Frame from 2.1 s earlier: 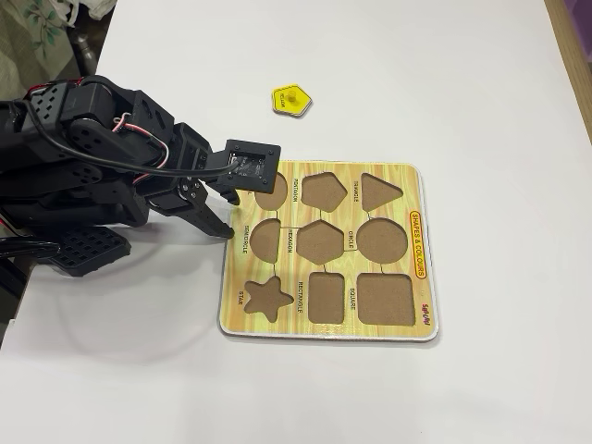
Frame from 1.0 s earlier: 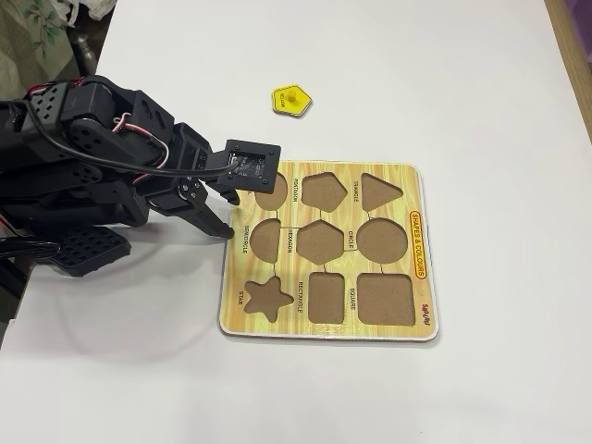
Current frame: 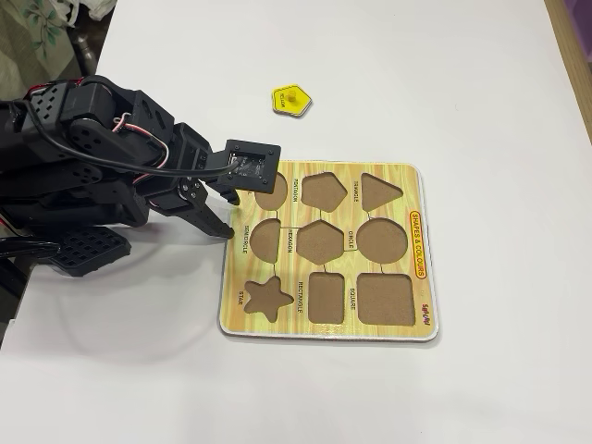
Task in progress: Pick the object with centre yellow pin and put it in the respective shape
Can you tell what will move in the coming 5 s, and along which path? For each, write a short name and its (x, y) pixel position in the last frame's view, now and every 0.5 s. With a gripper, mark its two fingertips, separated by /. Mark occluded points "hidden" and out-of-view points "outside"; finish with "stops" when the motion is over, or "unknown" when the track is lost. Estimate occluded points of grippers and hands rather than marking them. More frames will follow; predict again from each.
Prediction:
gripper: (241, 208)/(235, 235) (241, 208)/(235, 235) (236, 209)/(230, 235) (235, 185)/(230, 212) (225, 143)/(221, 170) (249, 76)/(258, 98) (260, 44)/(275, 61) (272, 51)/(286, 67) (289, 65)/(303, 80) (285, 79)/(299, 93) (292, 95)/(304, 111)

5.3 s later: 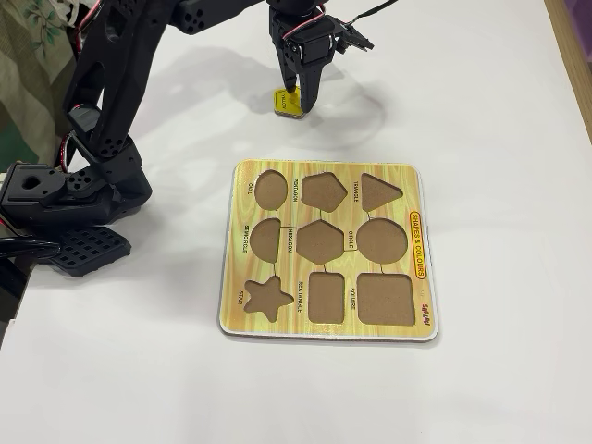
gripper: (292, 95)/(304, 111) (300, 95)/(301, 97) (299, 97)/(308, 108) (295, 102)/(305, 115) (285, 112)/(295, 126) (285, 112)/(295, 125) (282, 109)/(293, 122) (280, 101)/(291, 114) (280, 101)/(291, 114) (281, 100)/(284, 104) (281, 101)/(284, 104)

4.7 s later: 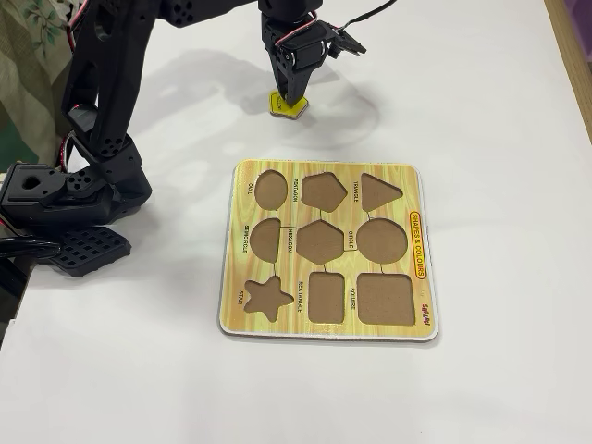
yellow pentagon puzzle piece: (288, 103) (288, 103) (302, 128) (319, 154) (323, 175) (322, 189) (319, 193) (327, 181) (327, 183) stops
gripper: (281, 100)/(284, 104) (283, 102)/(286, 105) (297, 124)/(299, 128) (316, 148)/(317, 153) (318, 165)/(319, 170) (316, 184)/(318, 189) (311, 189)/(313, 194) (321, 173)/(323, 178) (321, 174)/(324, 179) (318, 181)/(321, 186) (314, 185)/(316, 190)

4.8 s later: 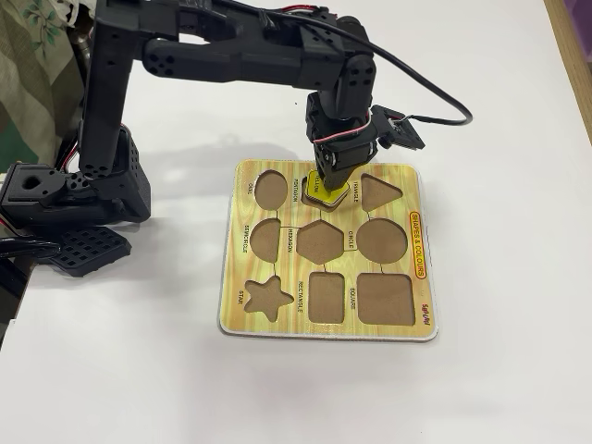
gripper: (317, 182)/(320, 187) (313, 190)/(316, 195) (314, 194)/(316, 200) (316, 197)/(319, 203) (318, 196)/(333, 226) (310, 181)/(332, 224) (325, 168)/(348, 210) (326, 158)/(349, 199) (309, 160)/(315, 208) (293, 159)/(299, 208) (283, 177)/(287, 225)

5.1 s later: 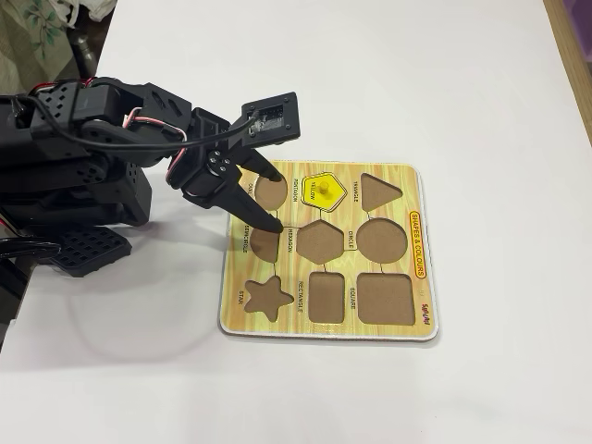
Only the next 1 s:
gripper: (285, 180)/(288, 229) (240, 216)/(233, 264) (233, 218)/(227, 265)

